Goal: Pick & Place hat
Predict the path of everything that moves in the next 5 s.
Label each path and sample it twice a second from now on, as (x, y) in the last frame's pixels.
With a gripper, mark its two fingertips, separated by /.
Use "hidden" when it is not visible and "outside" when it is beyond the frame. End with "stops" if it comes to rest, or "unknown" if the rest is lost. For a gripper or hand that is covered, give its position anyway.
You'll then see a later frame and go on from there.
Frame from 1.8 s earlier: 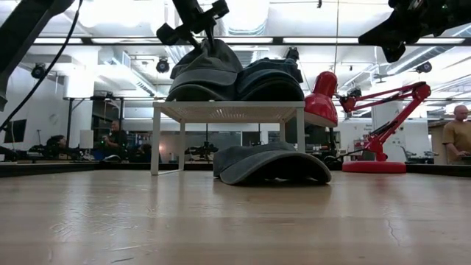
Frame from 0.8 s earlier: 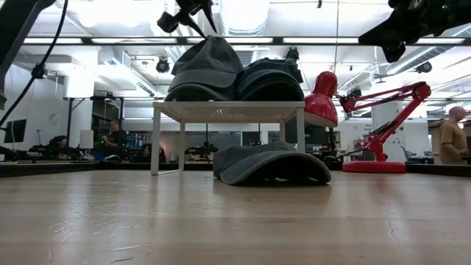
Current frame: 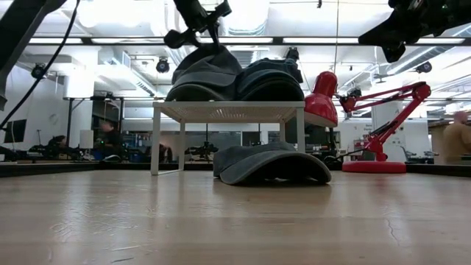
robot's left gripper: (211, 58)/(219, 53) (216, 43)/(223, 37) (216, 41)/(224, 34) (218, 47)/(225, 41) (220, 31)/(227, 24) (170, 30)/(177, 27) (157, 62)/(165, 62) (182, 77)/(189, 75) (199, 71)/(206, 67) (202, 71)/(209, 68) (200, 64)/(207, 60)

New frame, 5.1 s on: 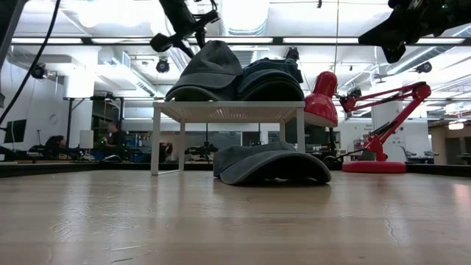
robot's left gripper: (199, 63)/(206, 59) (191, 48)/(198, 44) (207, 36)/(214, 31) (216, 63)/(222, 60) (217, 53)/(223, 49) (226, 28)/(232, 22) outside (254, 41)/(264, 34) (283, 86)/(295, 80) (278, 98)/(292, 91) (261, 116)/(295, 101)

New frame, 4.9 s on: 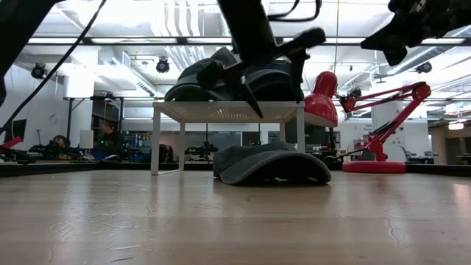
dark gray baseball cap: (270, 164) (270, 164) (272, 165) (265, 170) (200, 176) (162, 137) (145, 48) (176, 7) (192, 15) (203, 32) (208, 44)
robot's left gripper: (263, 109)/(296, 95) (263, 134)/(296, 119) (253, 161)/(288, 151) (230, 207)/(273, 203) (171, 214)/(194, 217) (178, 146)/(180, 146) (141, 36)/(143, 36) outside outside (200, 27)/(201, 27) (208, 53)/(208, 53)

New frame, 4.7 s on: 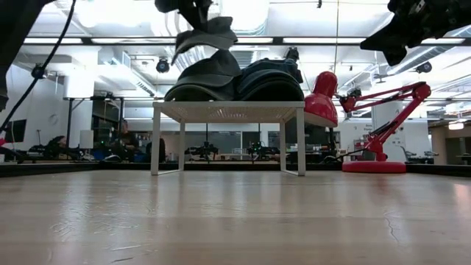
dark gray baseball cap: (207, 38) (208, 47) (209, 56) (210, 66) stops
robot's left gripper: (203, 36)/(203, 36) (206, 61)/(207, 61) (208, 67)/(210, 67) (206, 66)/(214, 66) (202, 54)/(213, 52) (205, 28)/(216, 22) (200, 6)/outside (194, 18)/(201, 12) (173, 36)/(176, 28) (149, 59)/(151, 51) (133, 68)/(134, 59)
robot's right gripper: (360, 46)/(360, 46) (358, 50)/(358, 50) (355, 54)/(355, 54) (355, 54)/(355, 54) (355, 54)/(355, 54) (355, 54)/(355, 54) (355, 54)/(355, 54) (356, 54)/(356, 54) (356, 54)/(356, 54) (355, 53)/(355, 53) (369, 33)/(369, 33)

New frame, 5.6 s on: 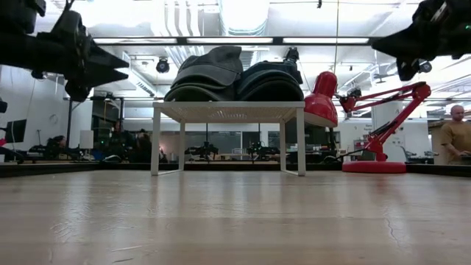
robot's left gripper: (130, 80)/(131, 72) (129, 90)/(130, 83) (127, 96)/(129, 89) (127, 104)/(129, 98) stops
robot's right gripper: (374, 45)/(374, 45) (363, 72)/(363, 73) (360, 85)/(360, 85) stops

